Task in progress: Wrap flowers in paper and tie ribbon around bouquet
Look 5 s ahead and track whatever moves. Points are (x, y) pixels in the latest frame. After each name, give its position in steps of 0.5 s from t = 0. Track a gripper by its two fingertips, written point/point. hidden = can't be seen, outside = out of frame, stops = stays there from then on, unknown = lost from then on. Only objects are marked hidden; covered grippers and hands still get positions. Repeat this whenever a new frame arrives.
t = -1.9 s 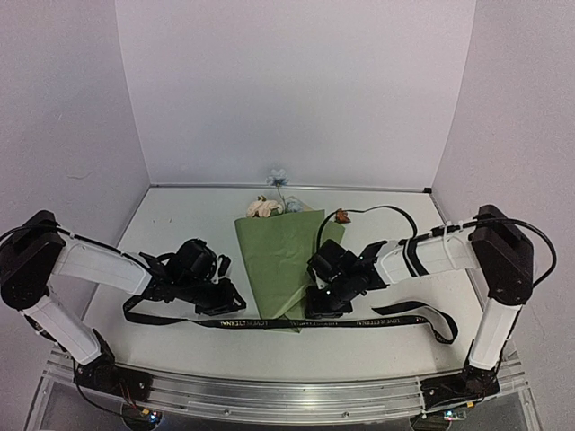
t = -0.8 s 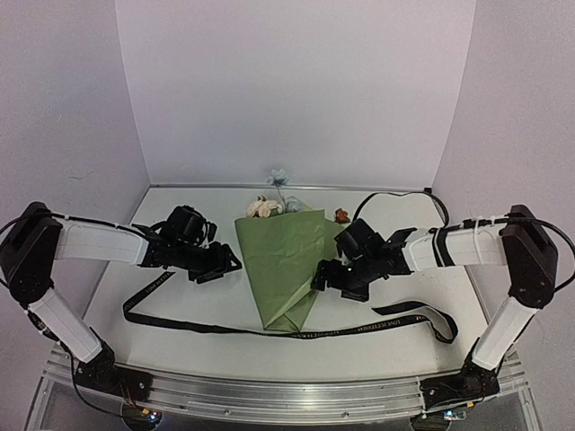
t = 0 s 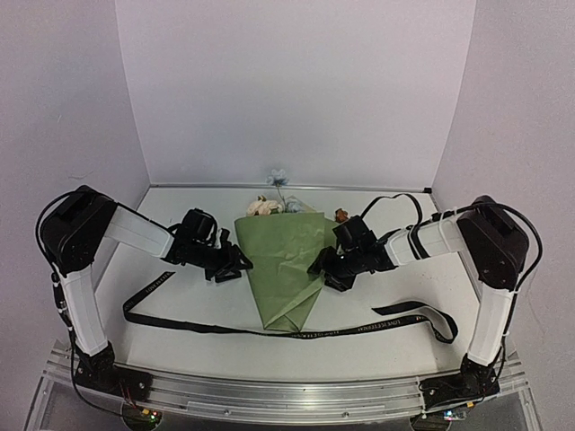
bouquet in green paper: (284, 256) (284, 254) (283, 255) (286, 261) (285, 276) stops
left gripper: (253, 266)/(243, 276) (255, 264)/(250, 268) (255, 266)/(251, 269) (255, 272)/(251, 276) (254, 283)/(246, 291) (209, 261)/(189, 278) (160, 281)/(137, 304) (139, 298)/(120, 319) (139, 295)/(126, 309) (139, 292)/(133, 299) (139, 287)/(136, 291)
right gripper: (307, 271)/(323, 282) (311, 271)/(322, 277) (311, 271)/(322, 277) (314, 277)/(324, 282) (314, 292)/(327, 301) (322, 286)/(348, 301) (352, 282)/(382, 298) (378, 290)/(406, 305) (396, 303)/(420, 320) (414, 315)/(434, 335) (422, 321)/(437, 341)

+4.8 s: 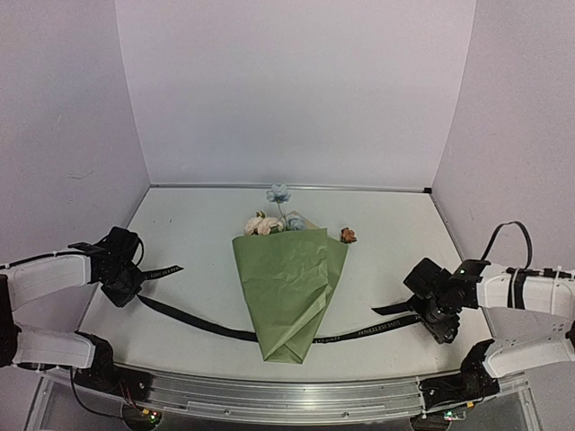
black printed ribbon: (299, 339) (297, 339) (296, 339) (291, 332) (292, 317) (295, 300) (299, 292) (304, 291) (310, 289) (318, 292) (320, 295)
left gripper: (139, 291)/(136, 295) (139, 283)/(136, 287) (139, 279)/(136, 283) (146, 274)/(144, 278) (151, 267)/(148, 271) (155, 259)/(152, 263) (186, 253)/(183, 257) (250, 247)/(247, 252) (314, 241)/(311, 246) (335, 275)/(332, 280) (349, 291)/(346, 295)
right gripper: (422, 321)/(440, 342) (422, 321)/(434, 340) (420, 323)/(429, 337) (410, 292)/(416, 298) (410, 273)/(416, 277) (415, 259)/(420, 263) (412, 254)/(417, 259) (401, 259)/(406, 263) (391, 263)/(394, 267) (385, 261)/(389, 266) (375, 249)/(379, 254)

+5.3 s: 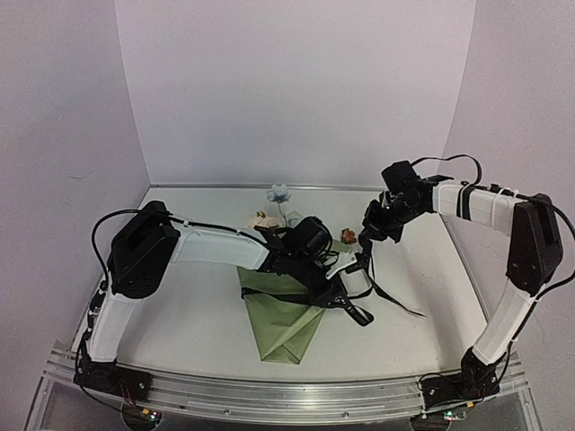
black printed ribbon: (318, 296) (317, 296) (317, 296) (316, 296) (316, 296) (315, 294) (312, 292) (307, 291) (306, 290) (304, 288) (302, 287)
left gripper: (349, 303)/(346, 306) (335, 279)/(335, 286) (320, 256)/(324, 265) (320, 241)/(323, 252) (330, 237)/(328, 247) (318, 235)/(317, 242) (297, 239)/(296, 243) (275, 233)/(273, 237) (277, 231)/(275, 235) (273, 227)/(271, 230) (270, 225)/(268, 229)
right gripper: (360, 236)/(364, 240) (347, 232)/(350, 235) (334, 228)/(337, 231) (328, 227)/(331, 230) (334, 232)/(337, 234) (346, 238)/(348, 241) (347, 244)/(352, 248) (361, 286)/(373, 292) (347, 327)/(361, 336) (340, 328)/(356, 345) (340, 331)/(355, 347)

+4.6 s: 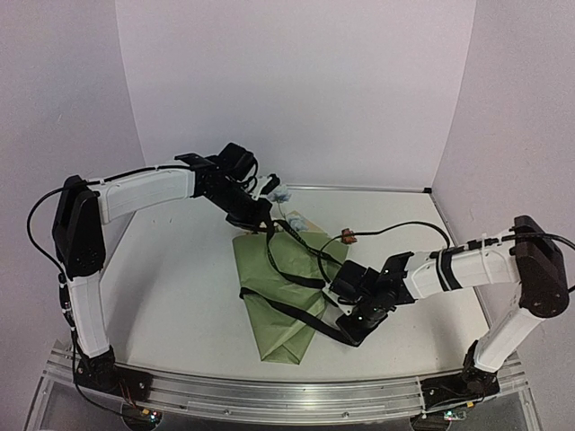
black printed ribbon: (304, 288) (302, 287) (300, 286) (297, 285) (293, 281) (290, 278) (302, 280) (304, 283) (306, 285) stops
left gripper: (272, 226)/(270, 230) (270, 225)/(268, 228) (267, 224)/(265, 227) (264, 226)/(262, 229) (260, 233)/(258, 236) (255, 211)/(254, 215) (284, 230)/(282, 234) (293, 231)/(292, 235) (302, 232)/(301, 236) (299, 234)/(295, 240) (296, 237)/(290, 244)
right gripper: (340, 329)/(356, 346) (340, 332)/(355, 347) (342, 333)/(356, 348) (350, 328)/(363, 342) (349, 276)/(361, 289) (360, 274)/(369, 283) (361, 272)/(369, 278) (342, 272)/(353, 281) (325, 271)/(338, 283) (315, 267)/(321, 277) (305, 262)/(305, 272)

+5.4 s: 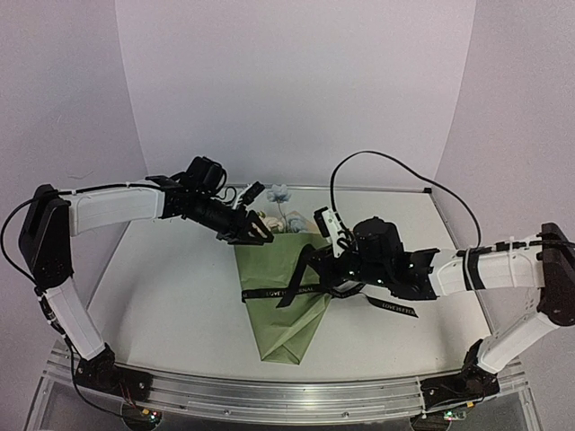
left gripper: (273, 238)/(263, 243) (270, 278)/(258, 279) (269, 289)/(258, 290) (270, 290)/(260, 292) (271, 292)/(261, 293) (271, 283)/(265, 285) (271, 274)/(269, 277) (272, 270)/(270, 274) (273, 271)/(270, 275) stops
right gripper: (305, 255)/(306, 260) (312, 260)/(314, 264) (312, 260)/(314, 265) (308, 259)/(309, 263) (304, 257)/(305, 262) (296, 274)/(298, 280) (287, 291)/(290, 298) (284, 278)/(287, 286) (278, 274)/(280, 282) (278, 266)/(277, 273) (279, 258)/(274, 265)

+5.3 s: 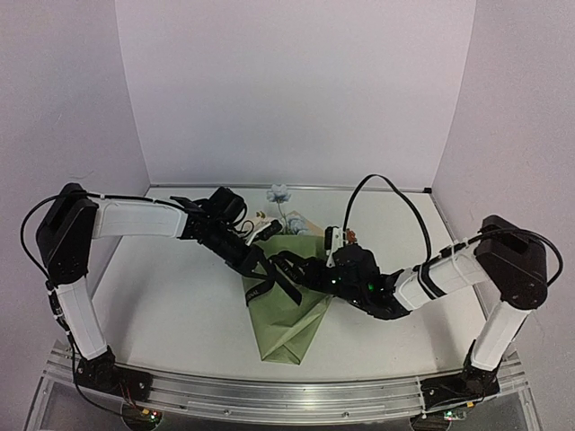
left gripper: (274, 276)/(271, 279) (283, 282)/(280, 286) (288, 281)/(283, 286) (277, 268)/(272, 274) (269, 264)/(264, 269) (269, 262)/(263, 269) (269, 254)/(262, 261) (270, 251)/(263, 259) (263, 251)/(256, 259) (233, 258)/(227, 267) (203, 266)/(198, 275)
right gripper: (279, 253)/(272, 260) (296, 268)/(294, 273) (310, 279)/(312, 285) (317, 277)/(321, 282) (329, 279)/(334, 286) (340, 291)/(346, 303) (331, 292)/(336, 302) (332, 287)/(338, 297) (338, 284)/(345, 295) (357, 286)/(363, 295) (376, 288)/(382, 296)

